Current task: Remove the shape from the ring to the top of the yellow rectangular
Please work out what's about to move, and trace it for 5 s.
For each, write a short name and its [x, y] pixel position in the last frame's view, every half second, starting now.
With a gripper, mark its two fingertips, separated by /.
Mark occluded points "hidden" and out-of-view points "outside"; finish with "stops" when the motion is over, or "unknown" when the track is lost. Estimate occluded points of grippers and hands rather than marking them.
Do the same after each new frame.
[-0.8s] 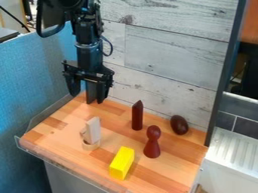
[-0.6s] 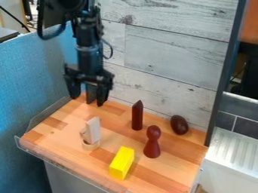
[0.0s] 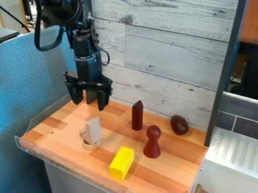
light wooden arch block: [92, 131] [92, 131] [92, 131] [93, 128] [96, 133] [100, 140] [104, 146] [111, 149] [120, 149] stops
black robot gripper: [77, 104]/[101, 110] [77, 117]/[99, 124] [81, 124]/[99, 131] [85, 124]/[97, 129] [91, 131]/[100, 135] [97, 139]/[106, 145] [102, 148]/[112, 155] [111, 151]/[120, 159] [121, 150]/[129, 158] [121, 150]/[128, 158] [121, 152]/[127, 160]

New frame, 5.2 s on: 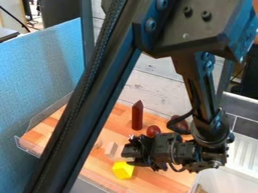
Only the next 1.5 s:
black robot gripper: [121, 155]/[127, 163] [122, 156]/[130, 167] [121, 158]/[135, 174] [121, 154]/[140, 172]

